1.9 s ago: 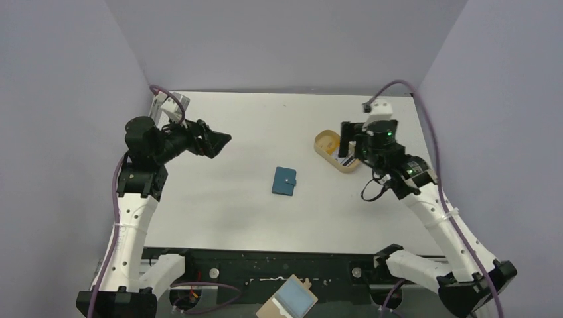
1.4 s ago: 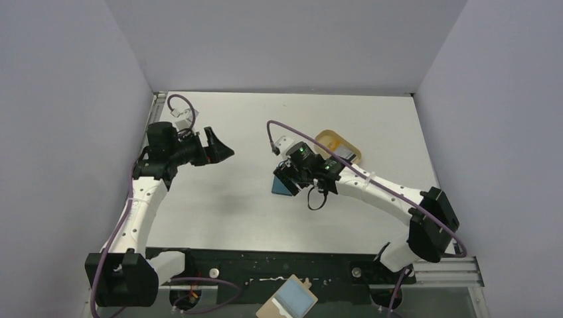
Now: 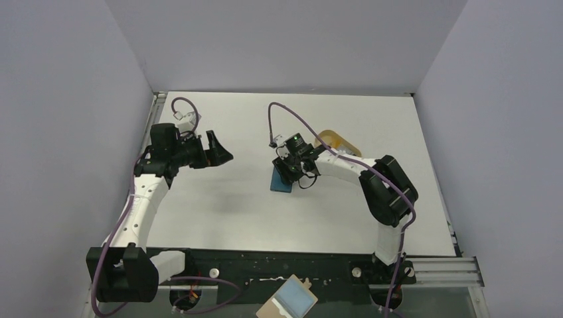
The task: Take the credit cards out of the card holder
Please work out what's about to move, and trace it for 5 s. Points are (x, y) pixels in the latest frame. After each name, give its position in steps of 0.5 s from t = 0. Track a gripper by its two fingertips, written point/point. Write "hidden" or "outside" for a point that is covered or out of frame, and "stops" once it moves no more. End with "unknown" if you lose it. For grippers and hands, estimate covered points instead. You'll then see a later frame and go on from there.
blue card holder: (282, 179) (278, 176) (277, 182) (276, 181) (276, 178) (276, 171) (273, 166) (270, 154) (272, 142) (276, 136) (279, 134)
robot's left gripper: (214, 158)/(232, 156) (241, 176)/(258, 171) (254, 171)/(268, 161) (272, 172)/(286, 160) (277, 171)/(280, 169) (276, 166)/(278, 165) (267, 162)/(268, 161) (267, 141)/(268, 141) (269, 135)/(269, 134) (271, 129)/(271, 128) (273, 128)/(273, 128)
robot's right gripper: (283, 181)/(289, 177) (282, 178)/(282, 178) (282, 182)/(282, 182) (281, 179)/(281, 179) (283, 174)/(283, 174) (285, 171)/(285, 171) (312, 151)/(319, 151) (277, 158)/(291, 157) (284, 143)/(290, 146) (286, 129)/(288, 132) (286, 124)/(286, 125)

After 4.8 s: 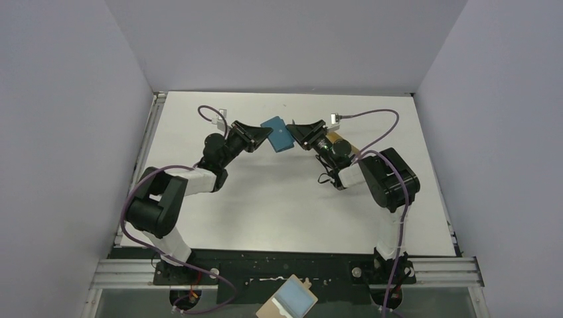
blue card holder: (278, 134) (280, 134) (291, 163) (296, 182) (319, 182) (329, 187) (293, 186) (280, 183) (316, 181) stops
robot's left gripper: (272, 129)/(272, 128) (273, 129)/(273, 128) (273, 151)/(276, 146) (271, 177)/(276, 172) (281, 180)/(287, 176) (287, 181)/(293, 178) (249, 166)/(254, 161) (235, 166)/(241, 161) (245, 167)/(251, 163) (252, 171)/(259, 168) (253, 172)/(259, 169)
robot's right gripper: (286, 126)/(287, 129) (286, 125)/(286, 125) (289, 144)/(289, 144) (295, 162)/(295, 162) (323, 158)/(323, 158) (334, 178)/(334, 178) (294, 167)/(294, 167) (293, 163)/(293, 163) (312, 168)/(329, 181) (297, 174)/(321, 170) (304, 185)/(326, 177)

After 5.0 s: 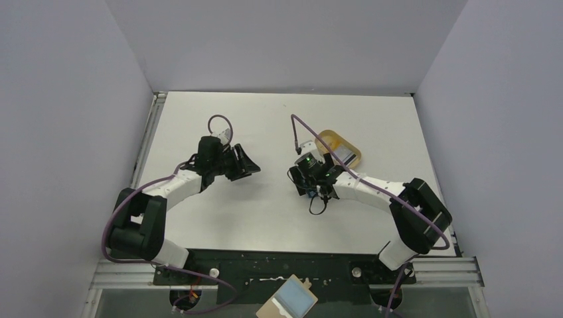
blue card holder: (315, 183) (317, 183) (310, 181) (303, 180) (293, 175) (294, 166) (290, 163) (287, 161) (283, 165) (279, 173) (275, 184)
robot's left gripper: (253, 172)/(259, 169) (253, 172)/(259, 169) (253, 172)/(259, 169) (257, 175)/(264, 172) (272, 182)/(278, 178) (266, 178)/(271, 174) (270, 168)/(274, 165) (266, 162)/(267, 161) (266, 160)/(266, 160) (258, 165)/(258, 165) (258, 182)/(258, 182)
robot's right gripper: (304, 185)/(326, 177) (306, 186)/(325, 179) (306, 187)/(319, 182) (304, 182)/(310, 181) (292, 177)/(297, 178) (292, 166)/(294, 168) (288, 164)/(289, 165) (286, 163)/(286, 164) (285, 163)/(286, 165) (278, 167)/(296, 171) (280, 177)/(302, 176)

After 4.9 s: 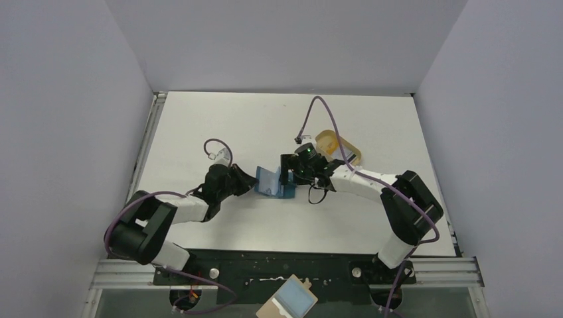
blue card holder: (275, 184) (276, 185) (276, 186) (278, 188) (281, 188) (282, 187) (283, 185) (283, 185) stops
silver credit card: (267, 182) (267, 182) (267, 183) (268, 185) (271, 186) (273, 185) (273, 183) (274, 183) (277, 183) (282, 184) (289, 184)
robot's right gripper: (281, 179)/(303, 178) (281, 163)/(304, 162) (272, 168)/(294, 166) (259, 173)/(279, 169) (267, 185)/(286, 186) (262, 180)/(277, 183) (266, 179)/(275, 184) (267, 185)/(271, 187) (275, 186)/(277, 187) (280, 190)/(282, 192) (285, 193)/(285, 193)

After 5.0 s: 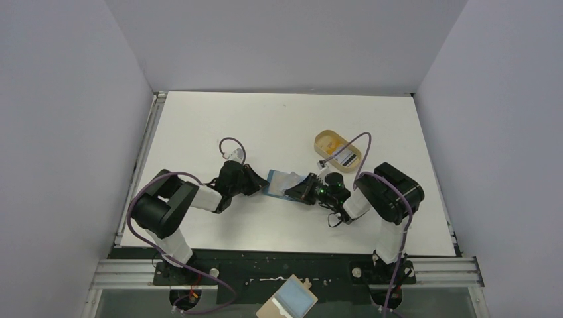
blue card holder: (288, 186) (289, 186) (289, 186) (289, 186) (289, 186) (289, 187) (288, 190) (286, 193) (285, 195) stops
silver credit card: (289, 184) (308, 153) (348, 131) (346, 148) (343, 155) stops
robot's right gripper: (286, 193)/(286, 193) (302, 163)/(302, 163) (344, 148)/(344, 148) (340, 161)/(340, 161) (341, 163)/(342, 164) (344, 161)/(346, 164) (338, 136)/(344, 139) (282, 169)/(297, 166) (268, 183)/(283, 179) (267, 189)/(282, 184) (268, 191)/(283, 186)

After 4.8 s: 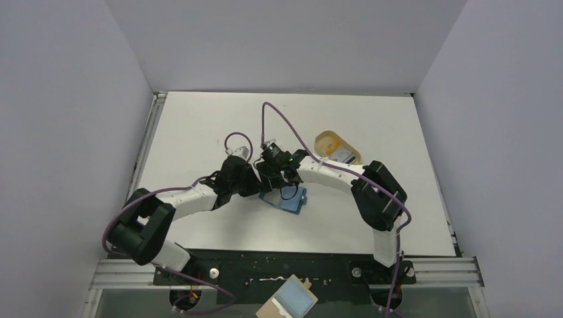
robot's right gripper: (267, 189)/(282, 184) (270, 195)/(286, 190) (279, 197)/(295, 188) (286, 192)/(306, 182) (266, 177)/(287, 170) (260, 180)/(280, 173) (266, 190)/(285, 182) (273, 196)/(293, 186) (276, 198)/(296, 188) (263, 184)/(281, 182) (262, 190)/(279, 194)

